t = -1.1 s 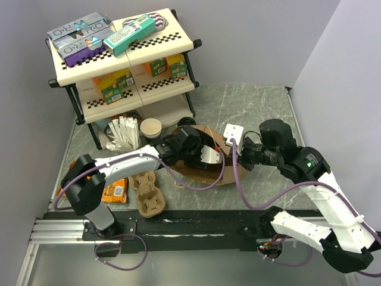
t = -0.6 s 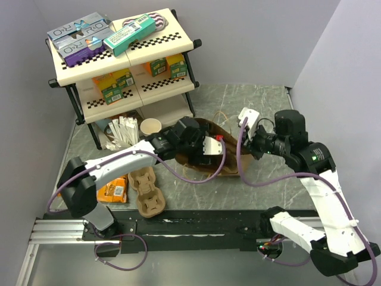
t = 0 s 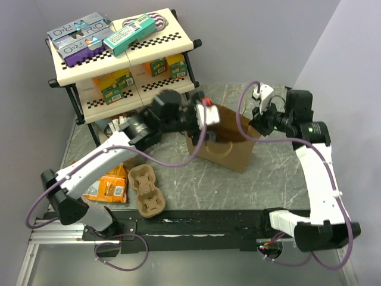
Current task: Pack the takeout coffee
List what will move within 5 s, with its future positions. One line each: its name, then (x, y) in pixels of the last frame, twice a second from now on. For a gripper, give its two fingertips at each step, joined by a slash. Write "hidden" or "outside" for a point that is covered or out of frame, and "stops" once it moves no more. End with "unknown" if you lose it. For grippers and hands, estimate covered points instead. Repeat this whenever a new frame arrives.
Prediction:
brown paper bag: (223, 138) (227, 128) stops
white wrapped straw: hidden (135, 138) (135, 138) (135, 138) (135, 138) (135, 138) (136, 135) (153, 113) (183, 99) (205, 89) hidden
robot's left gripper: (209, 107)/(216, 133) (140, 94)/(158, 112) (135, 121)/(143, 127) (134, 117)/(140, 121) (135, 120)/(139, 122) (138, 122)/(138, 122) (138, 118)/(138, 118) (139, 90)/(139, 90) (161, 60)/(161, 60) (191, 67)/(194, 72) (169, 43)/(188, 62)
robot's right gripper: (248, 124)/(250, 122) (246, 115)/(264, 101) (254, 111)/(277, 95) (253, 113)/(275, 98) (252, 113)/(274, 98) (252, 112)/(274, 98) (252, 109)/(274, 95) (255, 99)/(279, 86) (259, 103)/(283, 91) (260, 103)/(285, 92) (272, 90)/(301, 83)

